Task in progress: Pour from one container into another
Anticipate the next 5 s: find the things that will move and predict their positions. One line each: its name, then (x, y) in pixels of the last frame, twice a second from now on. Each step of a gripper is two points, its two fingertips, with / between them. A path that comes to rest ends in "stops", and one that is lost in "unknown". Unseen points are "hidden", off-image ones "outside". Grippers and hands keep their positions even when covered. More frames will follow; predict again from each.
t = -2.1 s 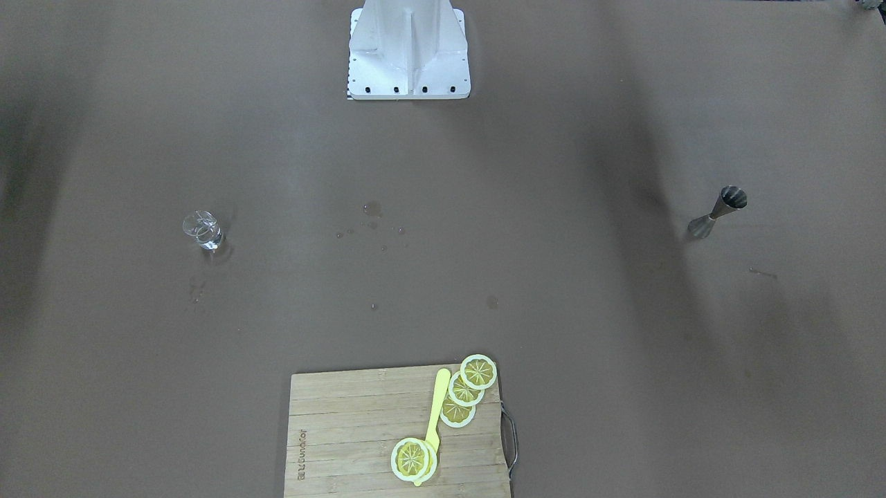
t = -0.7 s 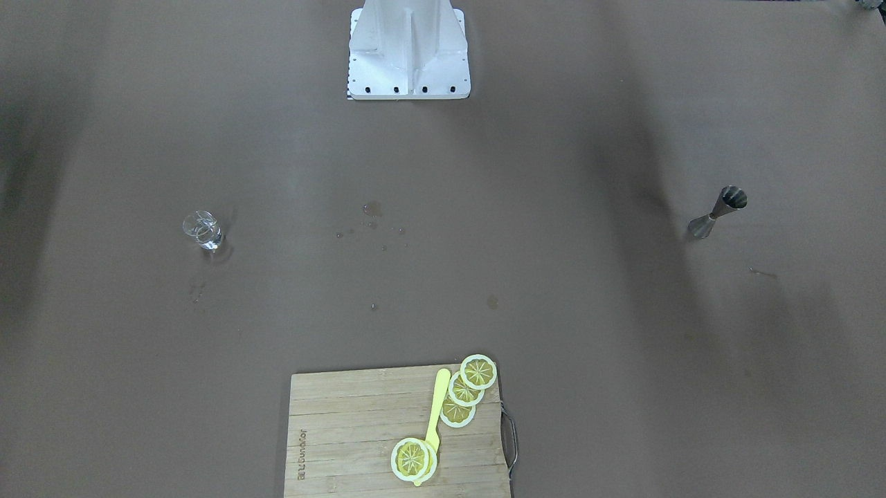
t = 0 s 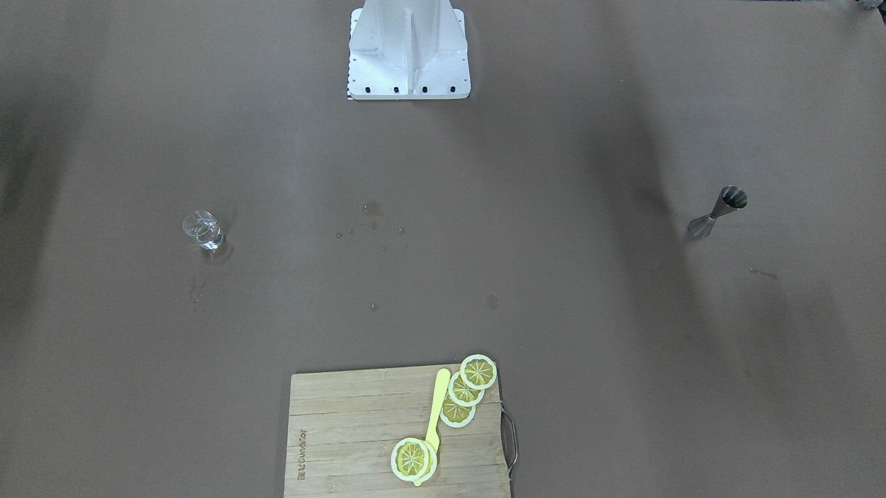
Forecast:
robot's right gripper: outside outside outside outside outside outside outside outside outside outside (32, 276)/outside

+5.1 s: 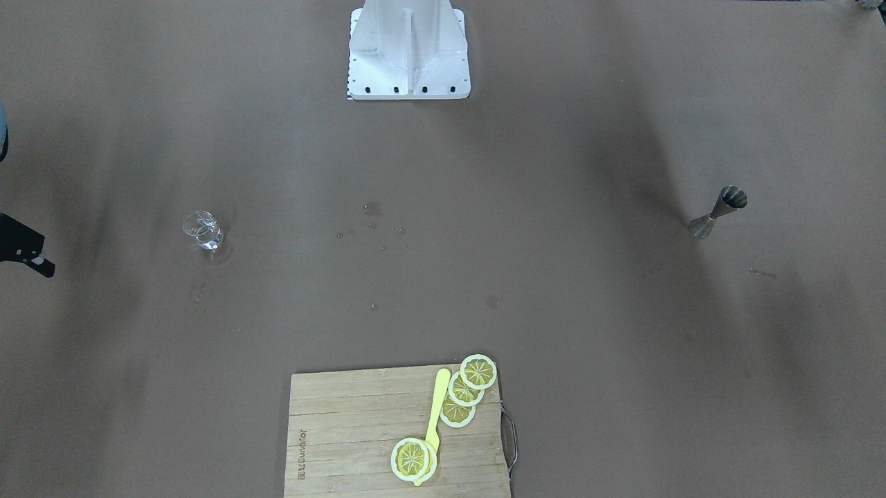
robot's left gripper: outside outside outside outside outside outside outside outside/(858, 222) (885, 272)/(809, 242) (850, 276)/(779, 244) (845, 266)/(766, 240)
robot's right gripper: (52, 273)/outside (113, 235)/(69, 271) (126, 205)/(90, 249) (130, 204)/(101, 250) (144, 206)/(123, 253) (155, 201)/(140, 245) (164, 209)/(153, 252) (176, 221)/(167, 264) (194, 215)/(189, 258) (201, 214)/(197, 257) (208, 213)/(204, 255)

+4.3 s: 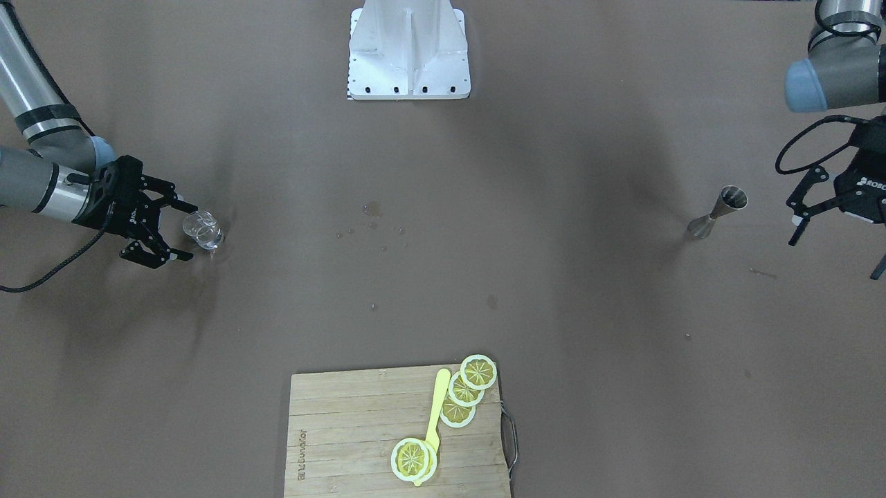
small clear glass cup: (204, 230) (204, 230) (204, 230) (203, 230) (201, 231) (194, 235) (175, 245) (156, 254) stops
robot's left gripper: (871, 277)/(796, 246) (846, 273)/(771, 243) (836, 259)/(753, 238) (763, 235)/(685, 219) (695, 193)/(627, 183) (685, 159)/(625, 156) (707, 135)/(652, 135) (727, 127)/(675, 127) (751, 138)/(704, 135) (745, 147)/(701, 142) (740, 160)/(697, 157)
robot's right gripper: (199, 214)/(194, 257) (206, 213)/(202, 256) (210, 213)/(207, 255) (211, 215)/(209, 253) (214, 225)/(212, 249) (206, 230)/(204, 253) (190, 238)/(186, 262) (171, 250)/(164, 275) (171, 254)/(164, 281) (167, 250)/(159, 278) (178, 251)/(170, 279)

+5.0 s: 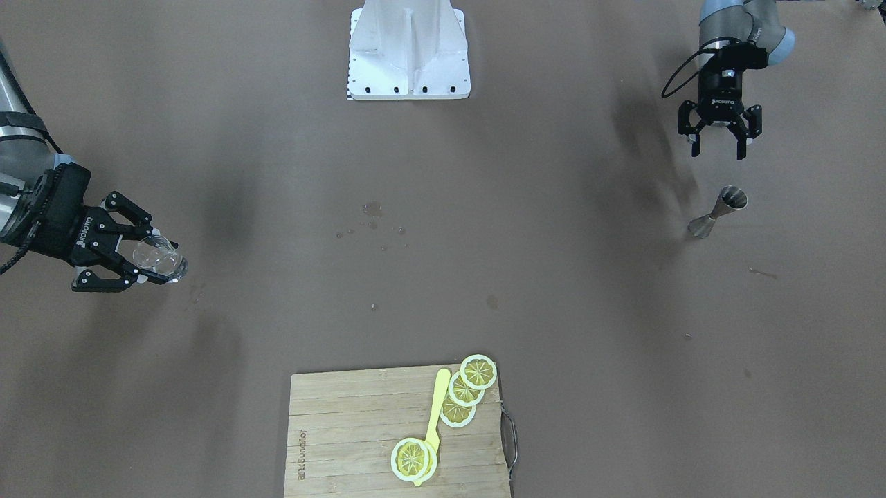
small clear glass cup: (159, 259) (163, 259) (167, 259) (177, 256) (193, 250) (202, 242) (207, 232) (205, 228) (206, 227) (209, 227) (214, 226)
steel double-cone jigger: (717, 213) (717, 213) (717, 213) (717, 213) (717, 213) (701, 214) (672, 216) (626, 232) (569, 251) (506, 271) (443, 288)
robot's left gripper: (740, 159)/(697, 156) (742, 182)/(702, 181) (738, 201)/(699, 202) (737, 220)/(701, 223) (734, 225)/(705, 228) (719, 228)/(708, 229) (681, 233)/(669, 233) (638, 252)/(626, 251) (565, 274)/(553, 272) (512, 303)/(499, 300) (449, 315)/(435, 312)
robot's right gripper: (178, 251)/(169, 279) (183, 249)/(174, 278) (186, 250)/(176, 279) (196, 253)/(186, 281) (214, 246)/(204, 274) (221, 233)/(210, 262) (225, 226)/(215, 254) (223, 223)/(212, 251) (221, 222)/(208, 251) (216, 226)/(203, 255) (232, 221)/(219, 249)

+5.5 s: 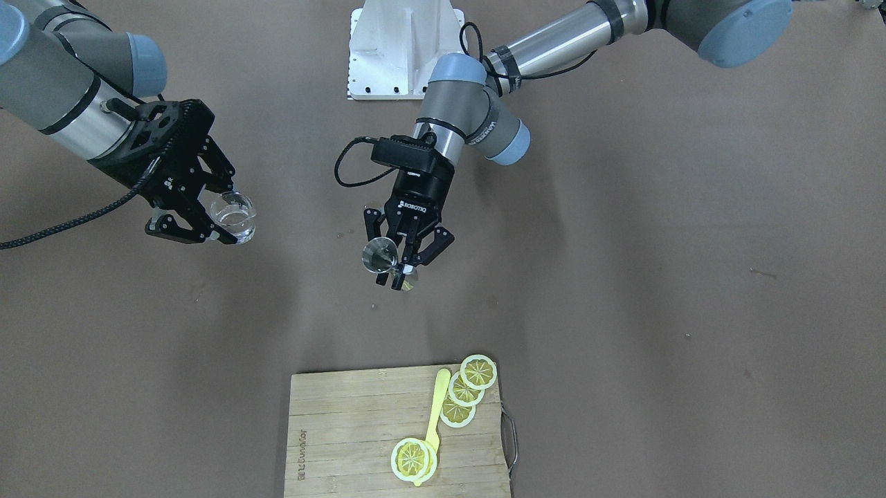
small clear glass cup: (233, 217) (243, 186) (254, 158) (259, 170) (269, 182) (281, 199) (294, 216) (302, 214) (303, 210) (302, 206) (302, 202)
steel double-cone jigger: (390, 264) (375, 249) (361, 235) stops
robot's left gripper: (398, 292)/(385, 288) (370, 268)/(358, 263) (365, 262)/(354, 257) stops
robot's right gripper: (247, 211)/(235, 240) (251, 176)/(239, 205) (267, 155)/(257, 183) (266, 167)/(258, 195) (273, 178)/(266, 207) (282, 196)/(275, 227) (295, 211)/(287, 243) (301, 208)/(295, 240) (302, 203)/(297, 235) (301, 198)/(298, 230) (299, 194)/(297, 227)

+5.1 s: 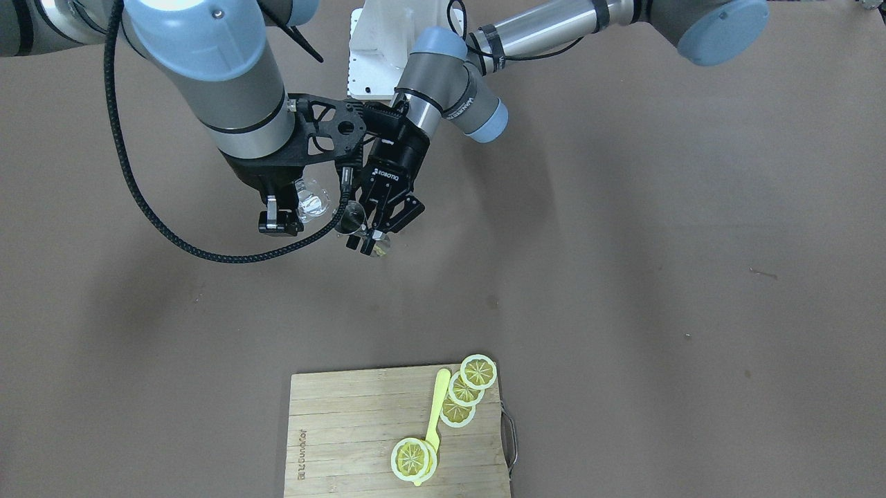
small clear glass cup: (302, 201) (307, 211) (313, 220) (312, 216) (312, 213) (312, 212) (313, 211) (312, 209) (315, 214) (299, 218) (253, 217)
robot's right gripper: (300, 195)/(297, 227) (308, 205)/(307, 238) (308, 210)/(308, 243) (303, 204)/(304, 237) (306, 195)/(308, 229) (307, 190)/(309, 223) (307, 190)/(311, 223) (303, 188)/(307, 221) (308, 194)/(314, 228) (306, 207)/(311, 240) (263, 208)/(267, 241)

